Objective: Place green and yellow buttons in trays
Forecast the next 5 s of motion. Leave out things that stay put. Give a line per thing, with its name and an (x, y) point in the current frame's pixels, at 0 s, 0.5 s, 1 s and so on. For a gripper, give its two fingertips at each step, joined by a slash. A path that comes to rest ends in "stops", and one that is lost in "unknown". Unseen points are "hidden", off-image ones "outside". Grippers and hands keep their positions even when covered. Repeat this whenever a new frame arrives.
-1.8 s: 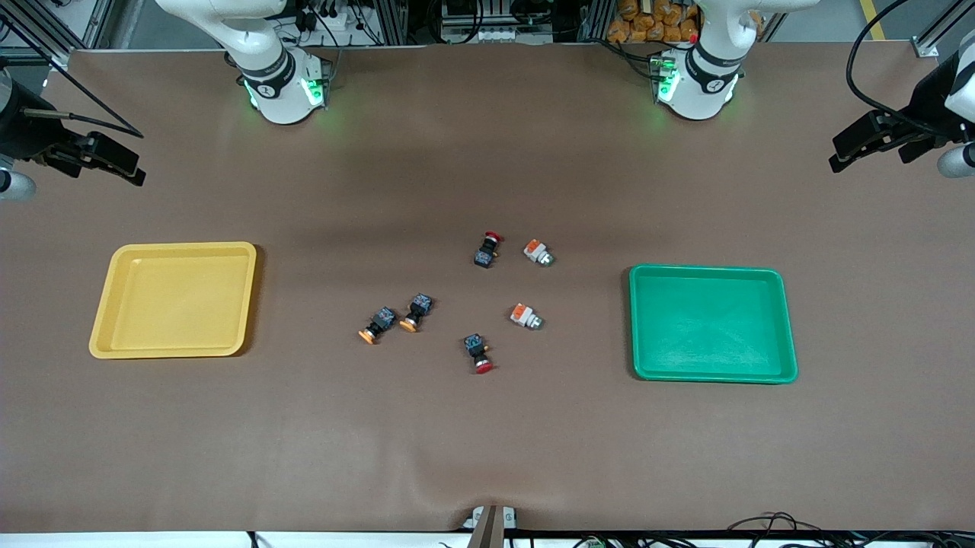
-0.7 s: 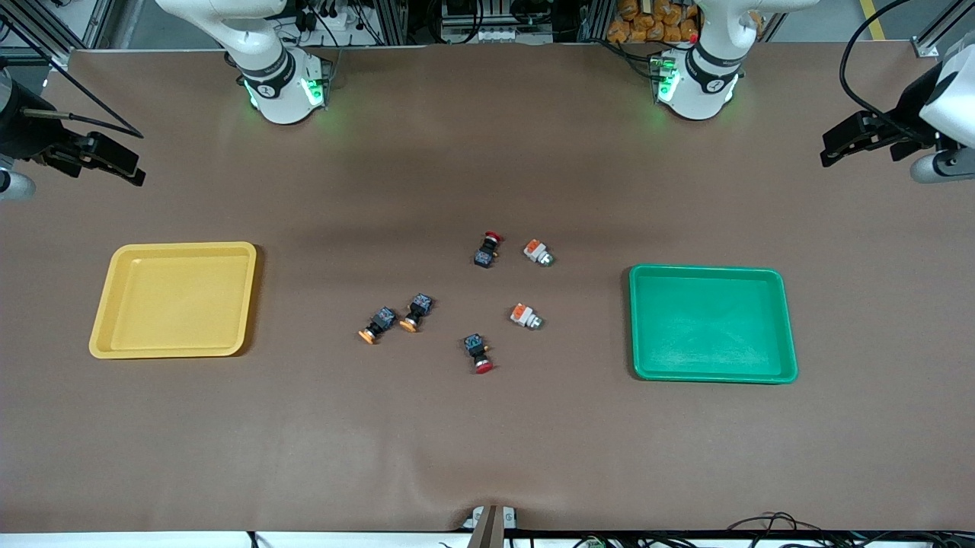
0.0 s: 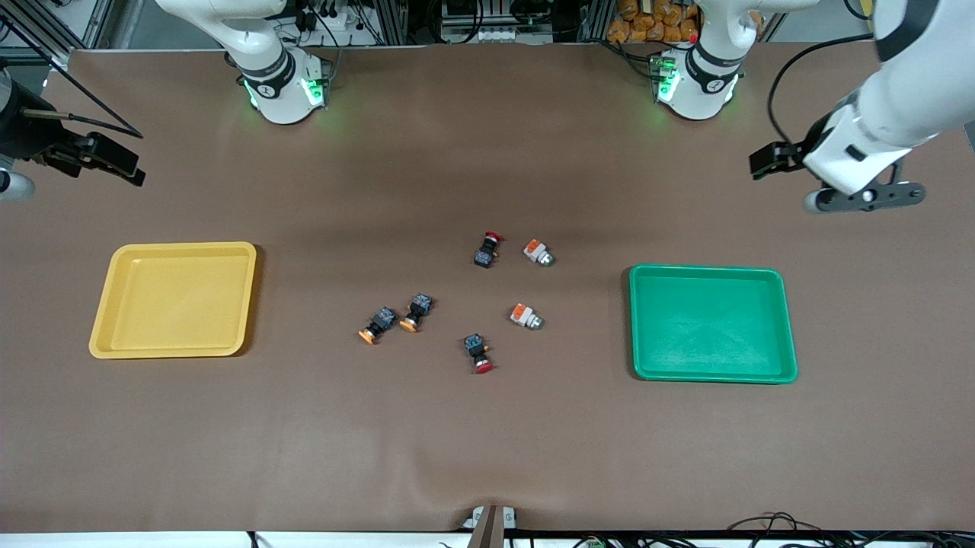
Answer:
robot's left gripper: (756, 176)/(813, 171) (697, 208)/(749, 198) (621, 236)/(664, 218) (561, 249)/(594, 223) (537, 256)/(562, 227) (534, 268)/(556, 239) (524, 265)/(545, 237) (533, 263)/(542, 249) (572, 287)/(580, 272) (663, 318)/(671, 302) (694, 323)/(704, 308)
robot's right gripper: (83, 172)/(141, 180) (98, 186)/(155, 194) (121, 206)/(175, 213) (141, 210)/(193, 218) (182, 215)/(230, 230) (224, 228)/(266, 247) (266, 247)/(305, 271) (299, 266)/(334, 291) (326, 294)/(357, 320) (351, 316)/(379, 341) (360, 322)/(386, 345)

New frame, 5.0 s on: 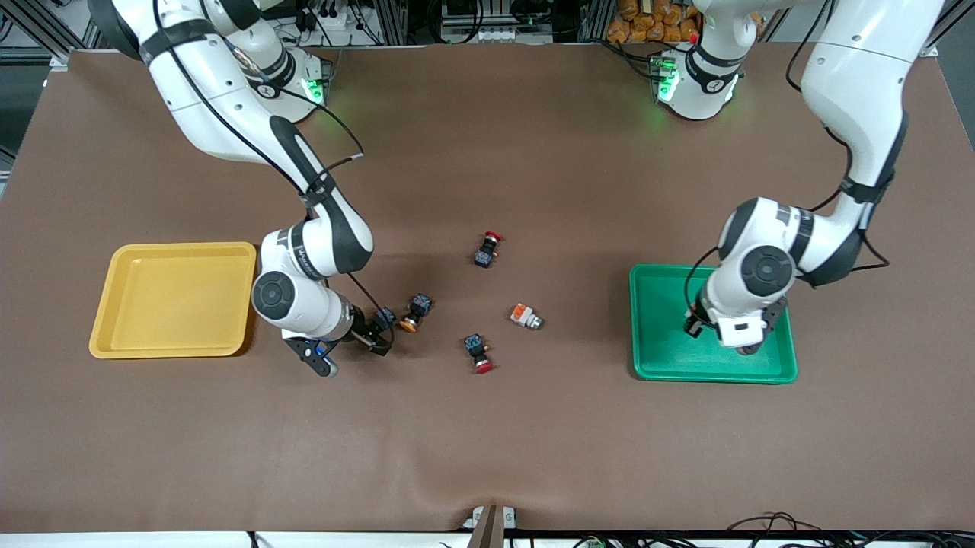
black button with yellow cap: (378, 324) (361, 317) (334, 306) (232, 292) (160, 291) (158, 297) (156, 303) (154, 309) (154, 309) hidden hidden
robot's left gripper: (694, 323)/(704, 308) (728, 324)/(739, 310) (724, 327)/(744, 306) (694, 325)/(725, 297) (618, 325)/(646, 295) (549, 327)/(573, 294) (518, 318)/(538, 285) (519, 326)/(538, 294) (524, 323)/(532, 309) (580, 333)/(591, 318) (663, 317)/(676, 303)
robot's right gripper: (360, 322)/(386, 345) (371, 328)/(381, 336) (323, 308)/(335, 316) (231, 295)/(244, 300) (158, 299)/(172, 301) (141, 313)/(156, 313) (129, 315)/(164, 314) (137, 309)/(175, 307) (171, 288)/(208, 292) (242, 287)/(278, 298) (307, 301)/(344, 316)

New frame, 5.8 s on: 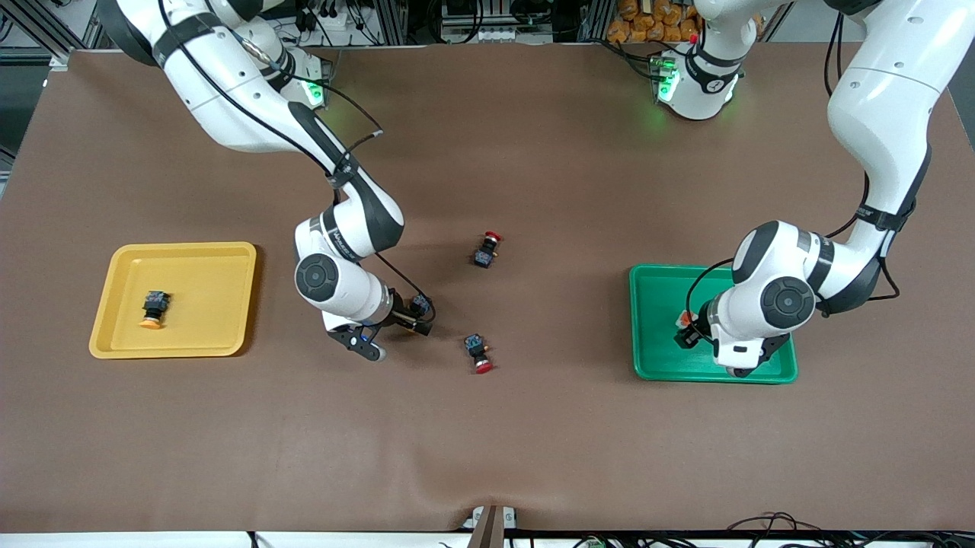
black button with yellow cap: (416, 312) (413, 312) (375, 301) (314, 292) (257, 290) (205, 289) (210, 292) stops
robot's left gripper: (684, 335)/(708, 314) (704, 326)/(743, 300) (744, 298)/(796, 277) (776, 269)/(835, 250) (798, 256)/(860, 239) (849, 230)/(913, 219) (859, 189)/(920, 179) (849, 181)/(911, 172) (845, 164)/(909, 155) stops
robot's right gripper: (393, 310)/(425, 327) (405, 318)/(416, 324) (370, 306)/(382, 313) (314, 295)/(327, 301) (234, 293)/(247, 295) (201, 298)/(214, 299) (205, 301)/(220, 302) (197, 302)/(234, 303) (194, 301)/(236, 295) (161, 285)/(209, 274) (149, 239)/(207, 238)

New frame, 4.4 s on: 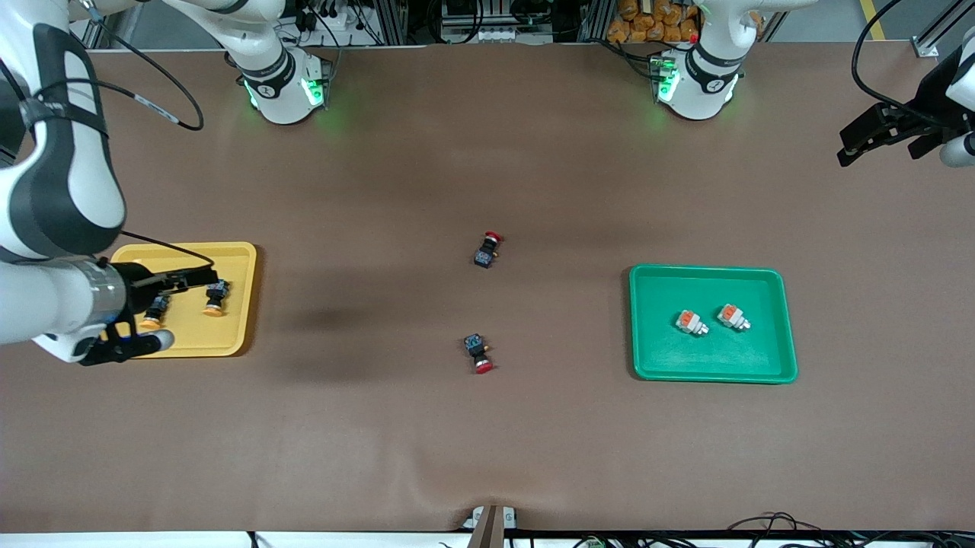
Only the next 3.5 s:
robot's right gripper: (169, 287)/(216, 277) (151, 248)/(208, 246) (124, 229)/(182, 232) (104, 210)/(165, 212) (104, 206)/(165, 208) (91, 209)/(151, 213) (99, 193)/(159, 195) (96, 194)/(155, 196)

